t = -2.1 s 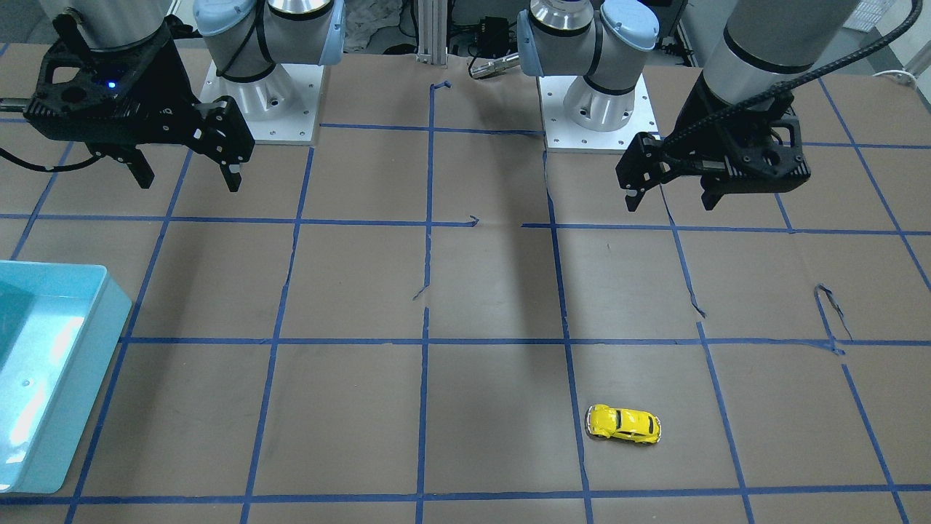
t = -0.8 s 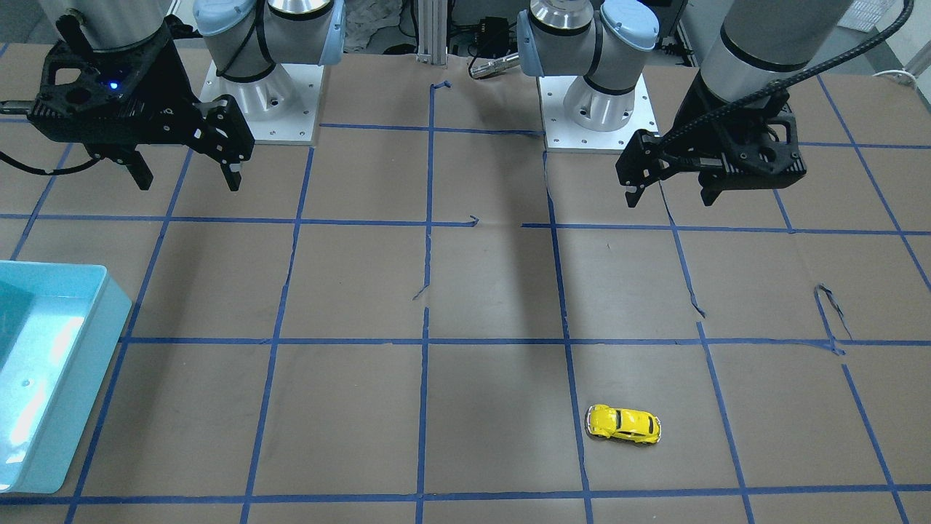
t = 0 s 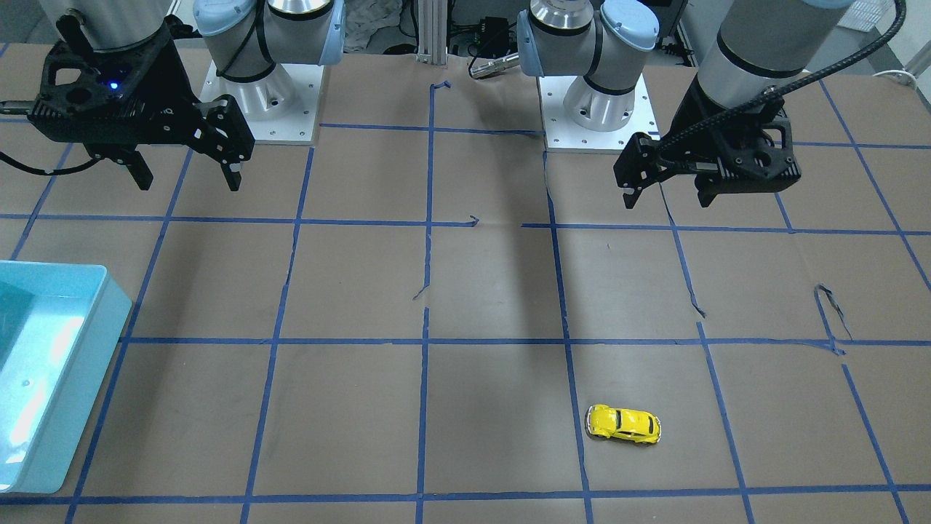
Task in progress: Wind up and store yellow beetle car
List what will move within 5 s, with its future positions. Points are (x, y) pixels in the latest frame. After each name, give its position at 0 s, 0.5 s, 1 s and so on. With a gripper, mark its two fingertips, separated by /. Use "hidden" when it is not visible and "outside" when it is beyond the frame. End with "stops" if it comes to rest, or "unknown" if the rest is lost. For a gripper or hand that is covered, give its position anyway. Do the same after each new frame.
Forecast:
robot's left gripper: (697, 202)/(629, 204) (697, 202)/(630, 204) (697, 202)/(630, 204) (701, 212)/(634, 210) (718, 219)/(656, 233) (715, 263)/(669, 293) (674, 291)/(653, 338) (659, 333)/(649, 384) (649, 372)/(645, 427) (637, 392)/(638, 447) (631, 395)/(634, 450)

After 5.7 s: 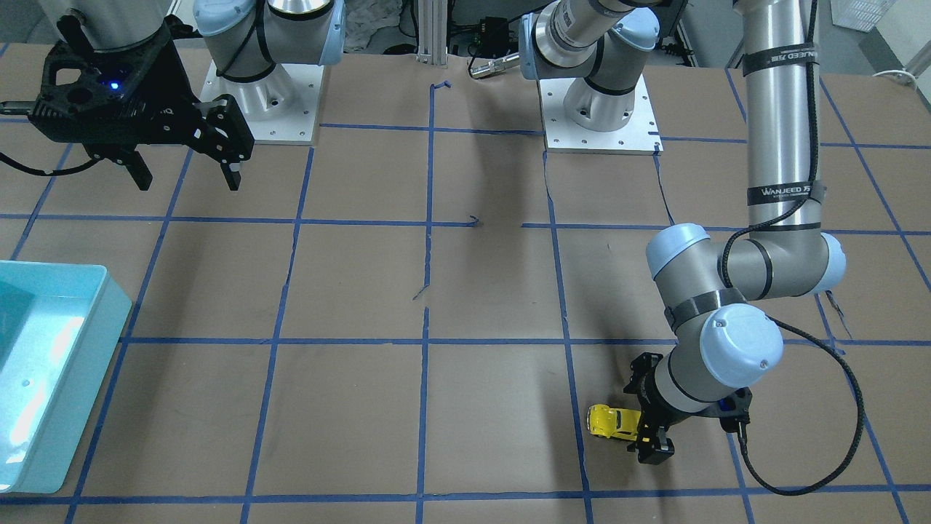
yellow beetle toy car: (623, 424) (620, 423) (616, 422) (581, 418) (551, 415) (563, 418) (587, 420) (613, 421) (639, 422) (631, 421) (622, 420)
robot's left gripper: (627, 394)/(632, 447) (615, 410)/(618, 437) (606, 409)/(610, 435) (551, 400)/(558, 426) (545, 399)/(552, 425) (558, 403)/(563, 429) (582, 407)/(587, 433) (605, 409)/(610, 434) (637, 410)/(642, 435) (672, 410)/(677, 436) (682, 406)/(690, 440)

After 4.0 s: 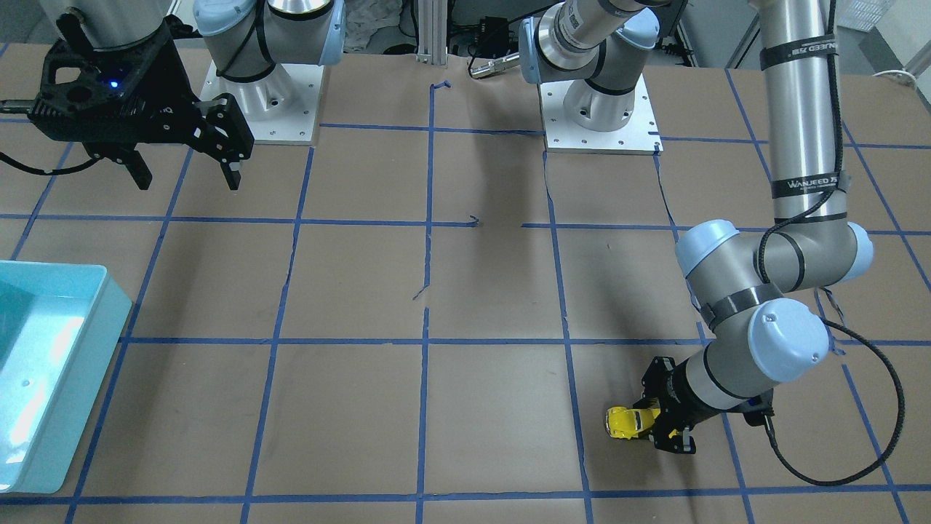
yellow beetle toy car: (640, 422) (631, 421) (621, 420) (481, 411) (280, 399) (182, 395) (156, 394) stops
robot's left gripper: (638, 410)/(643, 435) (673, 410)/(678, 436) (682, 404)/(691, 441) (683, 394)/(692, 451) (728, 376)/(697, 420) (722, 329)/(675, 361) (693, 288)/(635, 306) (687, 229)/(620, 230) (680, 201)/(613, 202) (684, 197)/(618, 201) (688, 198)/(622, 202)
robot's right gripper: (233, 184)/(152, 184) (233, 183)/(152, 183) (233, 183)/(152, 183) (233, 183)/(152, 183) (233, 183)/(152, 183) (233, 183)/(151, 183) (232, 185)/(151, 185) (227, 189)/(144, 200) (218, 241)/(148, 279) (165, 332)/(116, 391) (155, 367)/(128, 430)

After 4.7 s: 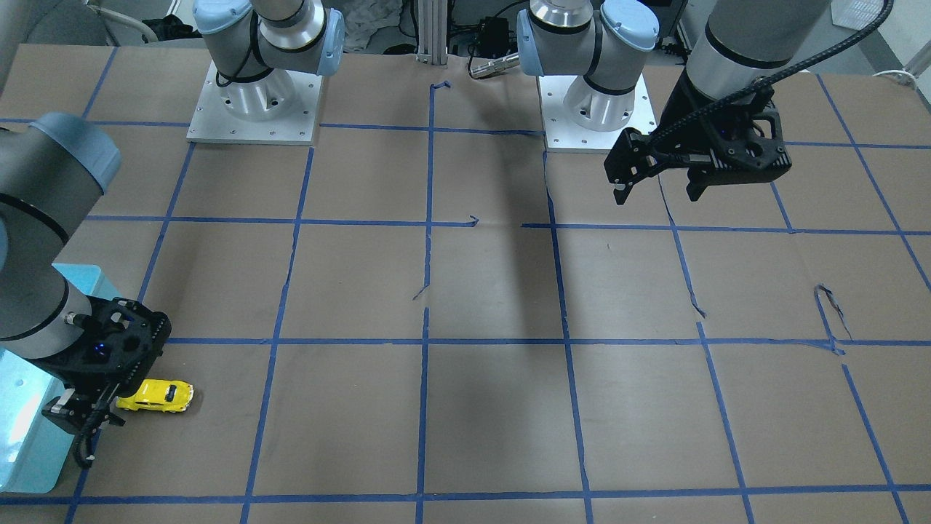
yellow beetle toy car: (156, 394) (156, 394) (156, 394) (155, 395) (155, 396) (123, 388) (68, 373) (13, 358) (5, 364) (10, 376) (15, 387)
robot's right gripper: (157, 353)/(119, 416) (154, 369)/(129, 431) (157, 370)/(139, 428) (159, 369)/(143, 424) (163, 377)/(153, 414) (154, 379)/(145, 407) (108, 346)/(95, 376) outside outside (28, 368)/(11, 399) (15, 324)/outside

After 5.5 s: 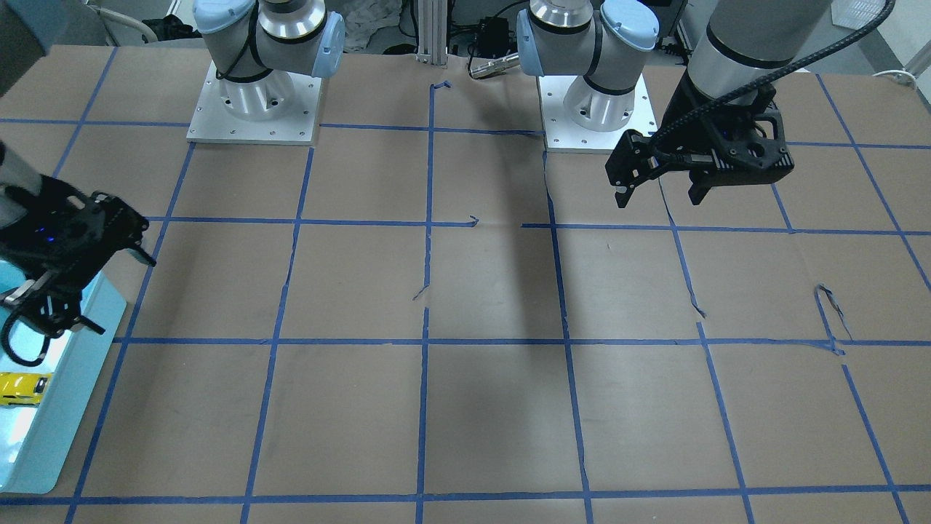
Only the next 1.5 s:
robot's right gripper: (133, 271)/(85, 333) (271, 228)/(203, 271) (302, 210)/(224, 227) (278, 215)/(198, 224)

